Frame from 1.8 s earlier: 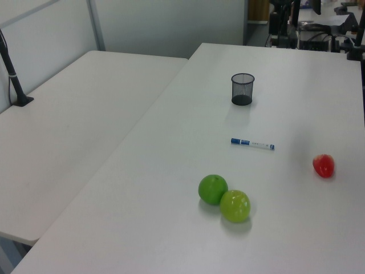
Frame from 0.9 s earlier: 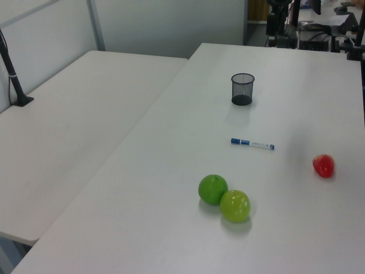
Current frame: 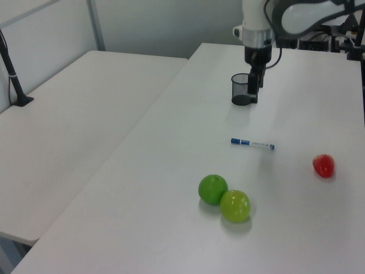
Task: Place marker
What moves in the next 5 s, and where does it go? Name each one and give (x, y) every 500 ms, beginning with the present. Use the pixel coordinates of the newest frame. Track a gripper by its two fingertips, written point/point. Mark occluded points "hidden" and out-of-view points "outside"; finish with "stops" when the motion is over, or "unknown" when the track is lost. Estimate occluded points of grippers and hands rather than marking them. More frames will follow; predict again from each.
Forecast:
blue and white marker: (253, 144) (253, 144) (253, 144) (253, 144) (253, 143) (253, 141) (252, 130) (256, 100) (262, 77) (272, 61) (270, 52)
gripper: (259, 87)/(254, 101) (253, 117)/(246, 132) (249, 129)/(242, 143) (247, 132)/(240, 146) (245, 138)/(242, 144) (244, 140)/(242, 142) (242, 132)/(240, 135) (245, 100)/(243, 102) (250, 74)/(249, 76) (261, 59)/(260, 61) (262, 50)/(261, 52)

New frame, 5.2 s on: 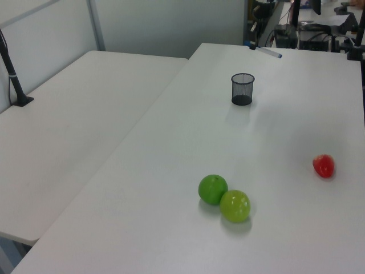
blue and white marker: (263, 50) (249, 49) (239, 53) (234, 63) (235, 74) (237, 79) (239, 83) stops
gripper: (255, 48)/(253, 50) (241, 44)/(240, 46) (233, 47)/(231, 48) (228, 56)/(226, 58) (229, 68)/(228, 70) (230, 71)/(228, 73) (235, 66)/(226, 76) (235, 64)/(225, 74) (227, 55)/(217, 66) (223, 57)/(215, 69) (238, 58)/(230, 70)

